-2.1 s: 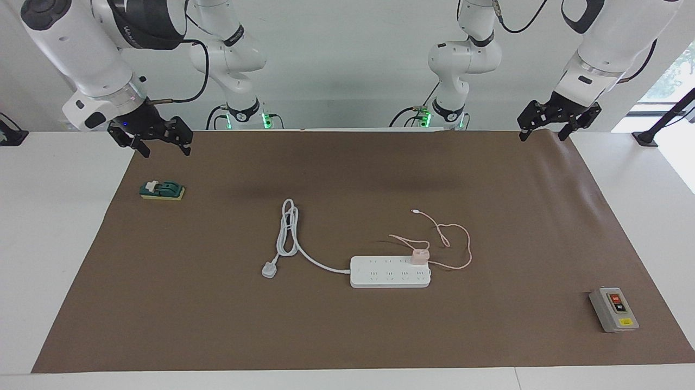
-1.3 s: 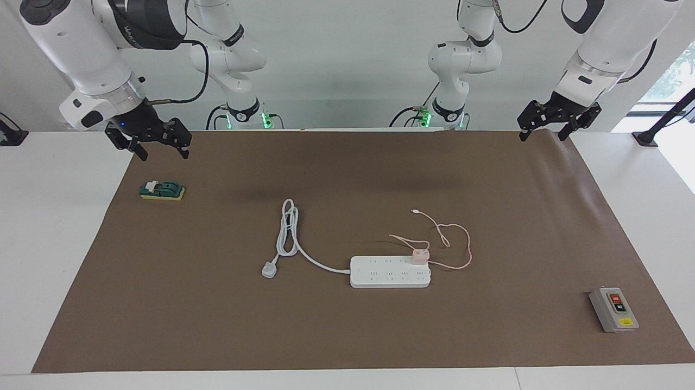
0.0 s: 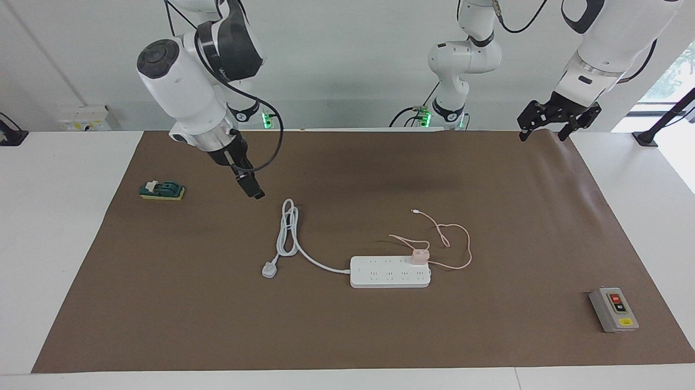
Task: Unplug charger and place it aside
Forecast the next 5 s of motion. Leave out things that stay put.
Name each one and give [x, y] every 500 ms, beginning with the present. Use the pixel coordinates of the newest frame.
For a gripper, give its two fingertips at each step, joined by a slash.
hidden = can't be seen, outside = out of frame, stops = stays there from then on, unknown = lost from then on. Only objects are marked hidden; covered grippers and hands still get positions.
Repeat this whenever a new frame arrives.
robot's left gripper: [525, 138]/[561, 137] [525, 138]/[561, 137] [525, 139]/[560, 137] [523, 162]/[540, 143] [498, 197]/[493, 170] [458, 257]/[448, 227] [438, 268]/[431, 238] [420, 265]/[416, 237] [422, 265]/[421, 237] [423, 266]/[422, 239] [423, 263]/[422, 251]
robot's right gripper: [250, 170]/[260, 195] [285, 197]/[287, 225] [318, 208]/[320, 236] [331, 232]/[334, 261] [348, 243]/[352, 271] [359, 247]/[364, 275] [362, 251]/[368, 277] [360, 254]/[365, 280] stops

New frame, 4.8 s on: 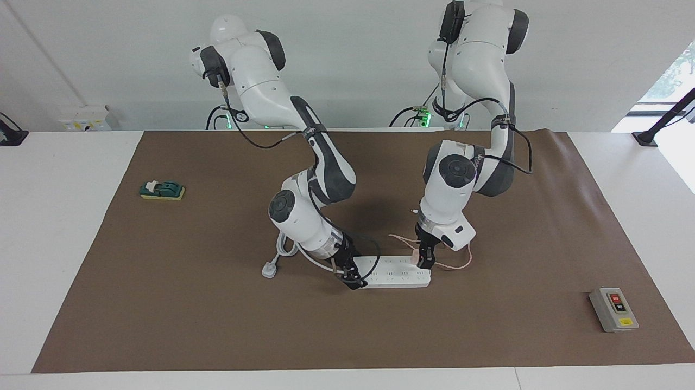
pink charger with cable: [420, 257] [420, 257] [420, 257] [420, 256] [422, 250] [432, 233] [444, 226] [474, 208] [473, 204] [479, 201] [484, 198]
robot's left gripper: [422, 266]/[421, 244] [423, 262]/[422, 253] [423, 262]/[423, 252] [423, 262]/[423, 252] [424, 259]/[424, 249] [437, 235]/[438, 225] [451, 228]/[456, 220] [473, 210]/[480, 204] [466, 202]/[474, 199] [473, 199]/[489, 194] [504, 192]/[531, 184]
robot's right gripper: [359, 259]/[364, 284] [359, 259]/[364, 284] [359, 259]/[364, 284] [359, 259]/[364, 284] [359, 259]/[364, 284] [359, 259]/[364, 284] [358, 259]/[365, 285] [357, 256]/[364, 282] [337, 246]/[342, 274] [301, 234]/[304, 262] [249, 208]/[268, 227]

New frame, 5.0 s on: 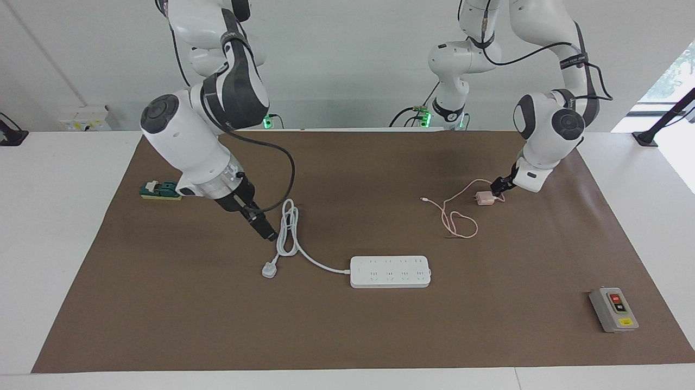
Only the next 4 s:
robot's left gripper: [506, 191]/[532, 183] [530, 180]/[557, 171] [549, 153]/[578, 143] [550, 142]/[581, 134] [534, 144]/[567, 139] [529, 143]/[563, 140] stops
robot's right gripper: [246, 206]/[266, 225] [186, 176]/[219, 184] [170, 139]/[210, 142] [164, 147]/[205, 148] [166, 145]/[206, 146] [163, 143]/[204, 142] [151, 146]/[192, 146] stops

